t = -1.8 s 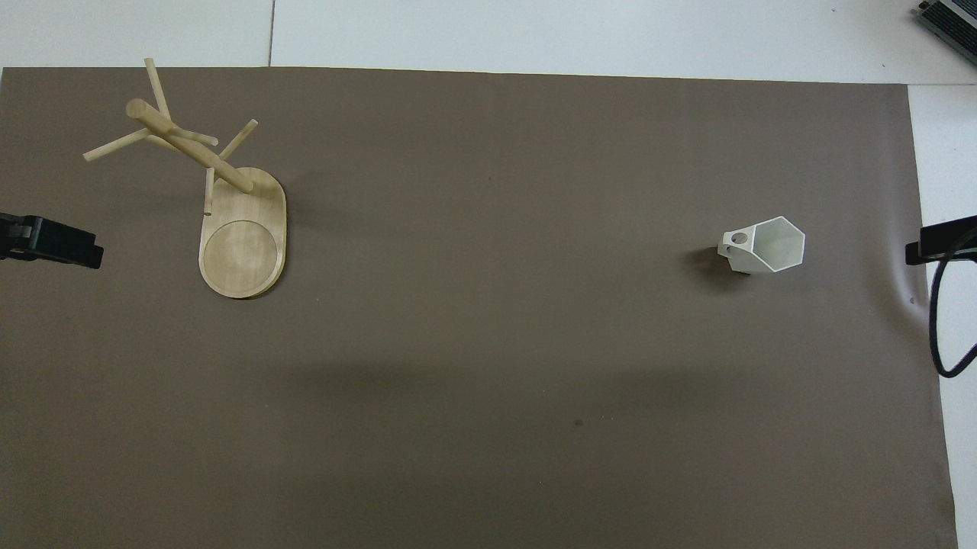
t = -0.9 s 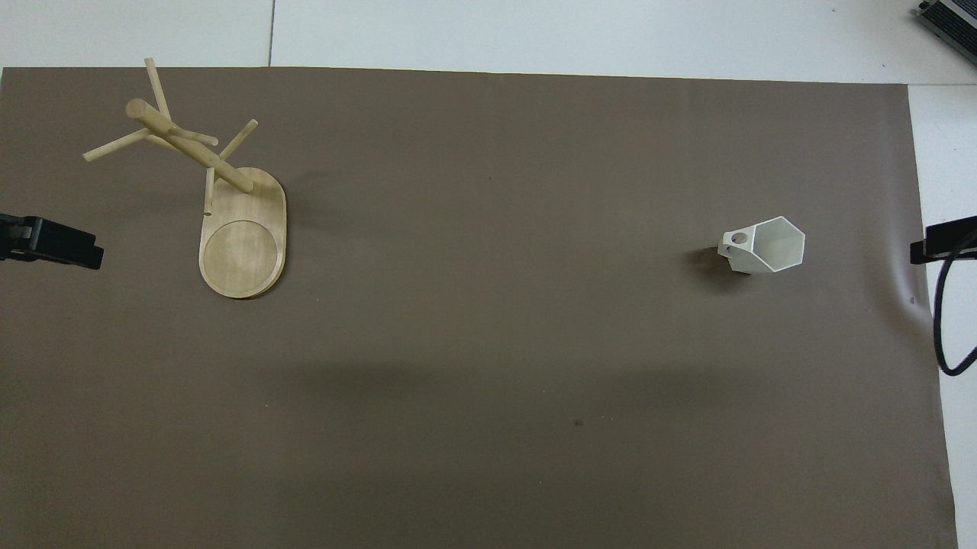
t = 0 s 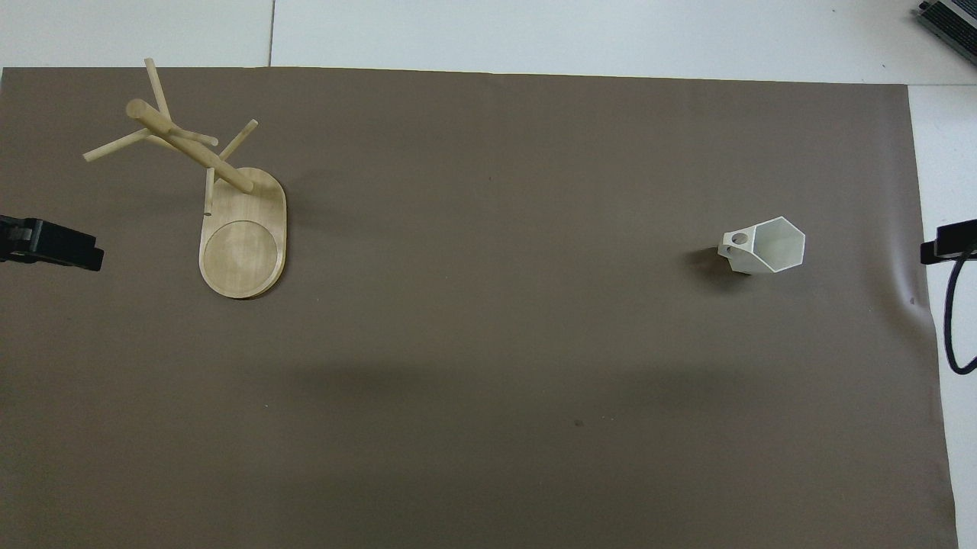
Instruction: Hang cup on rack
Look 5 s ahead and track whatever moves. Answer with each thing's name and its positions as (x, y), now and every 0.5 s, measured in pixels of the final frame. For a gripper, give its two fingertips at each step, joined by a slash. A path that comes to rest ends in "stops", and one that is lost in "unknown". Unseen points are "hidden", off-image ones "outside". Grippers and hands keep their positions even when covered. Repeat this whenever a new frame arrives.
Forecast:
white hexagonal cup: (763, 246) (763, 246) (763, 246) (763, 246) (763, 246) (763, 246) (763, 246) (763, 246) (762, 244) (732, 231) (678, 200)
robot's left gripper: (90, 257)/(0, 248) (90, 257)/(0, 248) (90, 257)/(0, 248) (90, 257)/(0, 248) (90, 257)/(0, 248) (90, 257)/(0, 248) (90, 259)/(0, 250) (82, 260)/outside (70, 259)/outside stops
robot's right gripper: outside/(928, 253) outside/(905, 232) (909, 225)/(843, 216) (853, 242)/(795, 234) (832, 264)/(777, 256) (835, 254)/(781, 239) (825, 249)/(786, 238) (805, 248)/(777, 241) (792, 245)/(788, 244) (778, 242)/(776, 242) (705, 202)/(704, 201)

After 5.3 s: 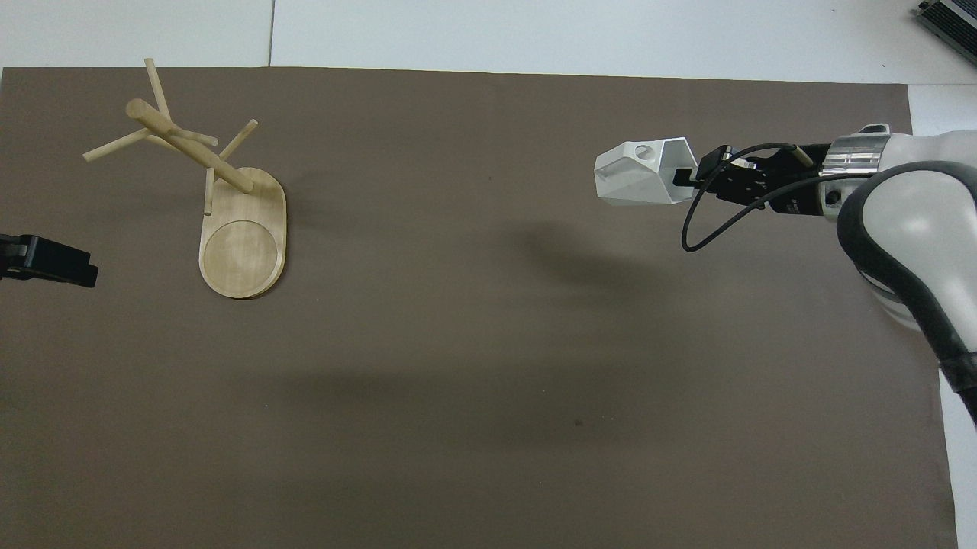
white hexagonal cup: (644, 172) (589, 180) (497, 182) (408, 193) (362, 206) (348, 212) stops
robot's left gripper: (84, 275)/outside (121, 275)/(46, 254) (186, 292)/(138, 237) (266, 288)/(241, 218) (289, 272)/(279, 202) (301, 262)/(291, 191) (309, 248)/(296, 174) (316, 250)/(304, 175) (320, 255)/(310, 179) (328, 258)/(316, 181) (334, 251)/(323, 186)
robot's right gripper: (676, 179)/(675, 178) (615, 184)/(614, 183) (533, 178)/(532, 177) (444, 196)/(442, 195) (401, 209)/(399, 208) (390, 214)/(388, 213) stops

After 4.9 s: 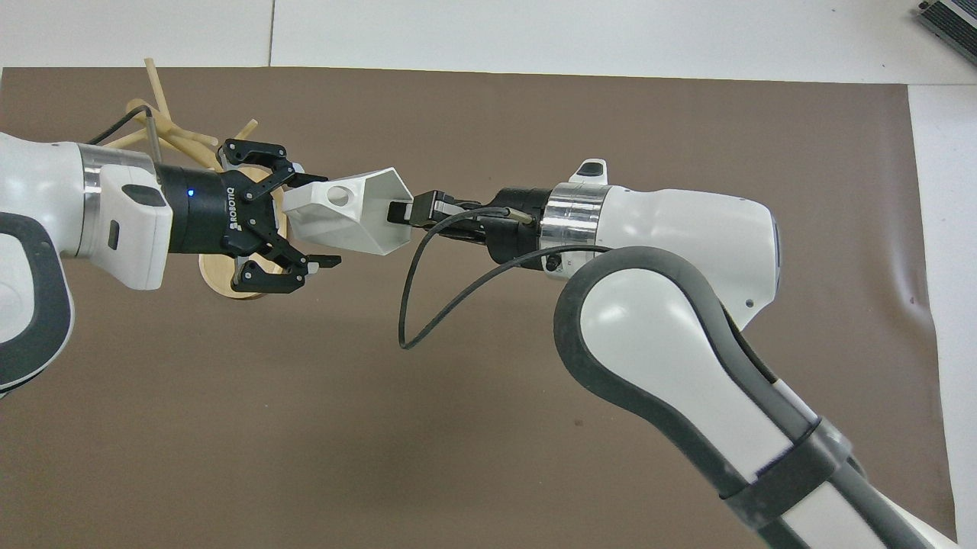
white hexagonal cup: (351, 212) (353, 210) (353, 202) (347, 197) (334, 187) (309, 192) (293, 196) (267, 194) (243, 185) (239, 177) (238, 168)
robot's left gripper: (333, 256)/(322, 185) (334, 250)/(324, 189) (334, 245)/(322, 191) (331, 241)/(318, 187) (321, 230)/(302, 181) (301, 235)/(274, 194) (298, 238)/(262, 214) (275, 235)/(236, 218) (255, 224)/(213, 213) (254, 216)/(211, 205) (255, 206)/(212, 195)
robot's right gripper: (393, 213)/(391, 212) (393, 212)/(392, 211) (413, 209)/(385, 196) (431, 212)/(386, 191) (497, 189)/(446, 181) (612, 197)/(555, 203) (733, 239)/(668, 246) (829, 272)/(753, 270) (917, 280)/(839, 267) (944, 269)/(865, 253) (945, 270)/(865, 255)

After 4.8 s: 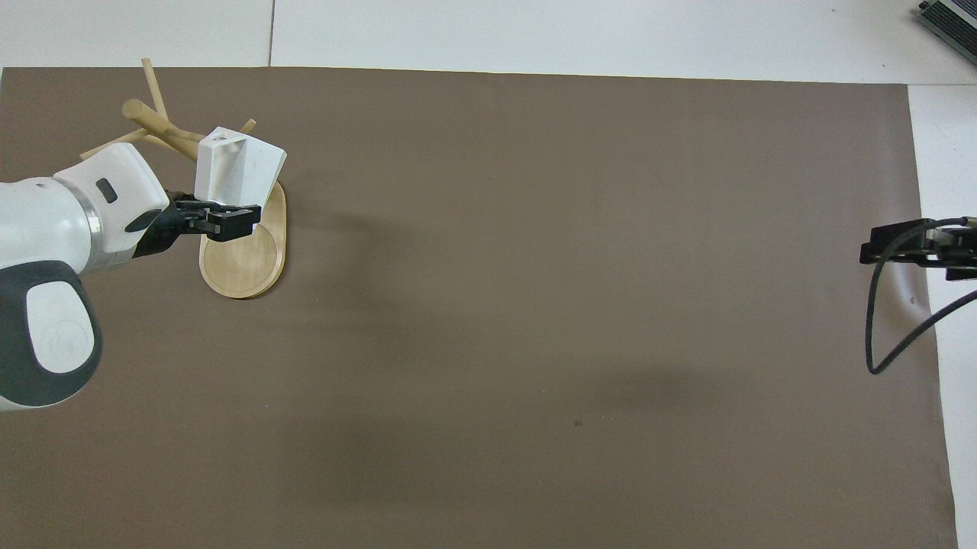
white hexagonal cup: (238, 171) (238, 164) (238, 160) (236, 155) (233, 155) (226, 155) stops
robot's left gripper: (254, 211)/(211, 199) (256, 201)/(213, 194) (260, 195)/(217, 192) (258, 183)/(217, 185) (254, 182)/(218, 189) (248, 180)/(213, 189) (247, 180)/(212, 190) (242, 169)/(193, 181) (214, 182)/(157, 184) (173, 222)/(104, 213) (108, 241)/(25, 225)
robot's right gripper: (948, 270)/(867, 254) (970, 272)/(890, 259) outside/(907, 265) stops

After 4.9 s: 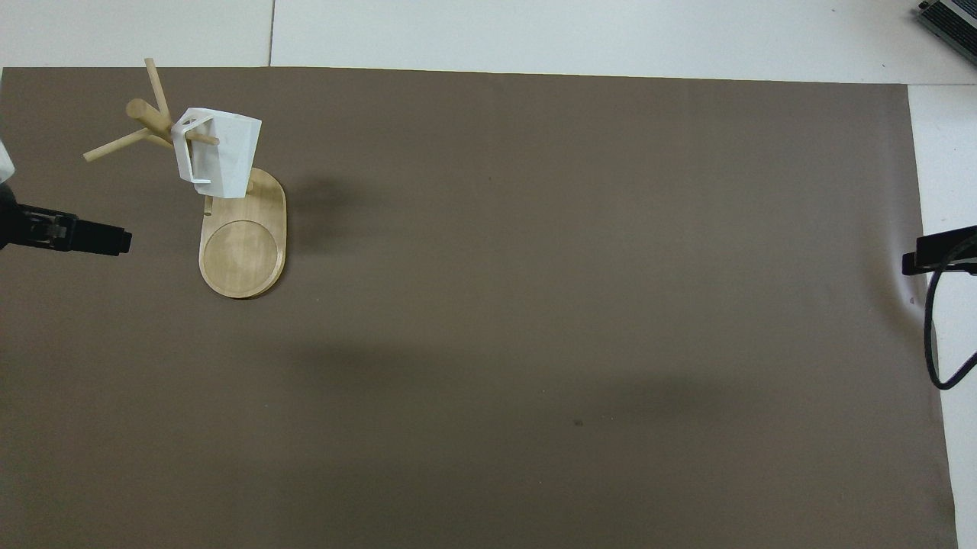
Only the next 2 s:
robot's left gripper: (117, 240)/(35, 225) (88, 241)/(1, 224) (89, 250)/(2, 233) (91, 262)/(6, 246) (88, 269)/(2, 254)

